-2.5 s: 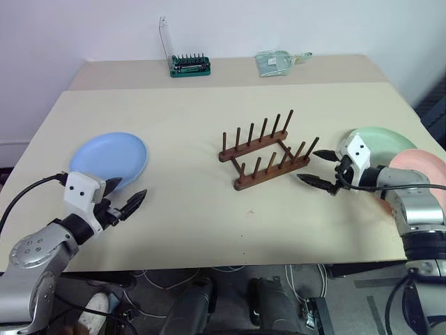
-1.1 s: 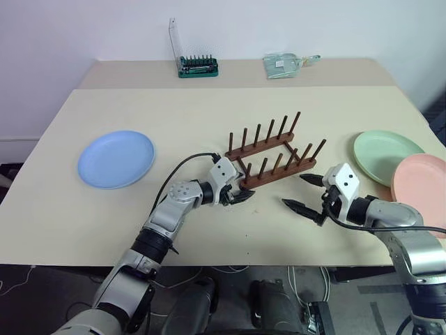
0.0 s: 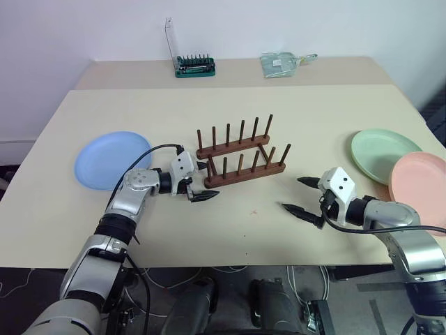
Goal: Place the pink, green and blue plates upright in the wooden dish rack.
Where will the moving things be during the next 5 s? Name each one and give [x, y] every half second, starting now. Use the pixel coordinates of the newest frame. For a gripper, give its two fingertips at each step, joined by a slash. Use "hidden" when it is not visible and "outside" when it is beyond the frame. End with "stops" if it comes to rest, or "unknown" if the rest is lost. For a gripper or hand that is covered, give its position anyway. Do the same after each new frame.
wooden dish rack: [242, 154] [241, 151] [242, 148] [242, 143] [241, 138] [244, 137] [246, 137] [245, 137] [245, 137] [246, 138] [242, 137]
pink plate: [427, 193] [424, 192] [422, 191] [421, 190] [419, 188] [422, 190] [425, 192] [391, 163] [333, 114] [271, 81] [276, 89]
left gripper: [208, 165]/[220, 192] [209, 168]/[217, 185] [211, 171]/[217, 180] [215, 169]/[219, 173] [216, 165]/[220, 169] [209, 170]/[222, 188] [246, 182]/[257, 209] [252, 178]/[263, 206] [242, 166]/[256, 191] [229, 154]/[247, 176] [218, 156]/[237, 179]
right gripper: [296, 179]/[281, 204] [285, 176]/[274, 194] [274, 173]/[268, 181] [269, 167]/[265, 171] [269, 162]/[266, 166] [328, 142]/[308, 161] [382, 174]/[362, 185] [363, 157]/[352, 162] [317, 112]/[314, 113] [267, 79]/[270, 77] [277, 67]/[280, 66]

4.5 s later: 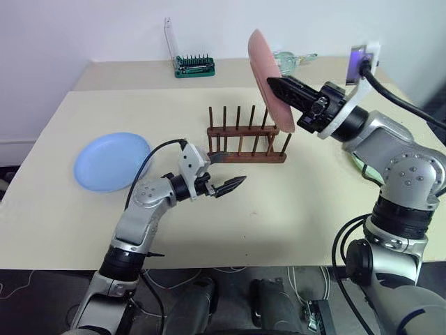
pink plate: [271, 81] [276, 89] [281, 107] [276, 111] [279, 112] [275, 110] [278, 111] stops
green plate: [388, 157] [383, 154] [384, 154] [381, 154] [385, 154] [380, 75] [331, 37] [284, 80] [245, 113] stops
left gripper: [229, 154]/[247, 176] [218, 156]/[237, 179] [219, 157]/[238, 179] [230, 164]/[248, 188] [236, 168]/[252, 193] [236, 169]/[252, 194] [224, 165]/[242, 189] [209, 160]/[229, 182] [198, 156]/[219, 177] [157, 168]/[171, 183] [116, 180]/[123, 189]
right gripper: [267, 79]/[270, 77] [277, 67]/[280, 66] [292, 58]/[294, 63] [353, 133]/[338, 138] [346, 152]/[339, 161] [348, 87]/[344, 92] [320, 40]/[312, 42] [281, 56]/[275, 59] [249, 66]/[244, 68] [229, 80]/[222, 93] [209, 94]/[201, 118]

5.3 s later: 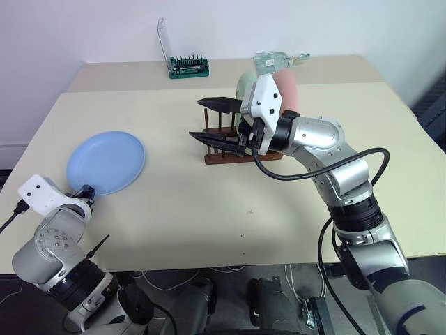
wooden dish rack: [242, 137] [239, 137] [238, 137] [237, 137] [236, 137] [232, 137] stops
pink plate: [281, 111] [277, 110] [275, 110] [273, 110] [272, 110] [268, 109] stops
green plate: [247, 113] [244, 113] [243, 112] [241, 112] [240, 112] [237, 112] [235, 111] stops
blue plate: [106, 163] [129, 135] [160, 99] [170, 65] [172, 29] [169, 46] [180, 86] [190, 75] [193, 89] [197, 107] [199, 115]
left gripper: [91, 187]/[95, 193] [105, 151]/[108, 155] [120, 103]/[122, 107] [116, 94]/[123, 98] [102, 123]/[119, 125] [118, 149]/[140, 152] [143, 158]/[163, 165] [146, 157]/[166, 165] [147, 157]/[167, 164] [148, 157]/[169, 165] [149, 161]/[169, 168]
right gripper: [197, 102]/[188, 133] [188, 107]/[183, 137] [175, 110]/[175, 140] [171, 103]/[171, 118] [171, 62]/[165, 74] [179, 67]/[169, 74] [174, 71]/[169, 74] [185, 47]/[181, 50] [187, 58]/[184, 61] [184, 54]/[183, 61] [261, 68]/[249, 81]

